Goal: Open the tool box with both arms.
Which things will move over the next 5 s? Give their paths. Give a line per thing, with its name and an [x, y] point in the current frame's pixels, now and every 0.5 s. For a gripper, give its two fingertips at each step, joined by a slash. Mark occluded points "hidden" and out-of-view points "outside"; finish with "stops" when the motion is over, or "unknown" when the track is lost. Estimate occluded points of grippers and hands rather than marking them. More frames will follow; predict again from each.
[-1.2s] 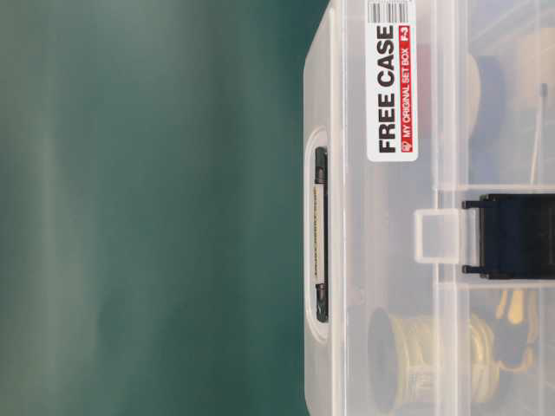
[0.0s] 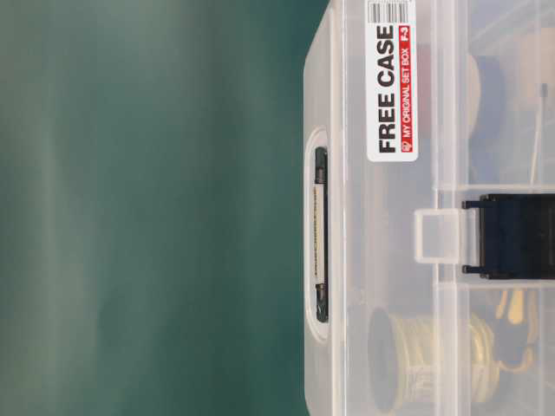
translucent plastic toolbox lid: [382, 221] [382, 221] [382, 221] [353, 221] [318, 222] [283, 222] [272, 223] [272, 225] [277, 228] [281, 228] [292, 228]
right gripper: outside [342, 12]/[347, 7] [342, 12]/[347, 7] [317, 16]/[323, 10] [288, 20]/[294, 15] [258, 24]/[265, 19] [244, 25]/[251, 21] [242, 43]/[250, 39] [252, 60]/[260, 55] [265, 66]/[273, 61] [266, 44]/[275, 38]
left gripper: outside outside outside outside outside outside outside [250, 409]/[258, 413] [260, 398]/[268, 402] [268, 391]/[277, 396] outside

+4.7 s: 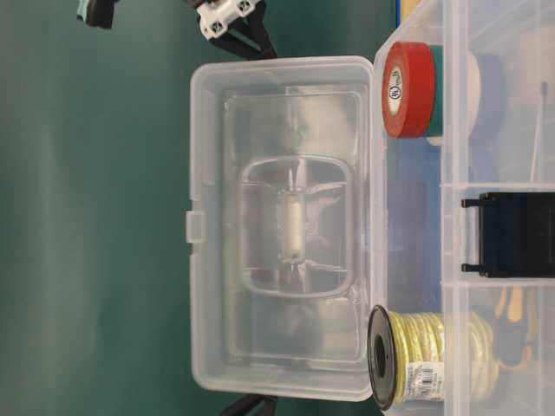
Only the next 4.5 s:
translucent plastic toolbox lid: [282, 228] [299, 228] stops
right gripper: [270, 66]/[278, 61] [264, 29]/[273, 23] [273, 30]/[283, 22] outside outside outside outside outside outside outside

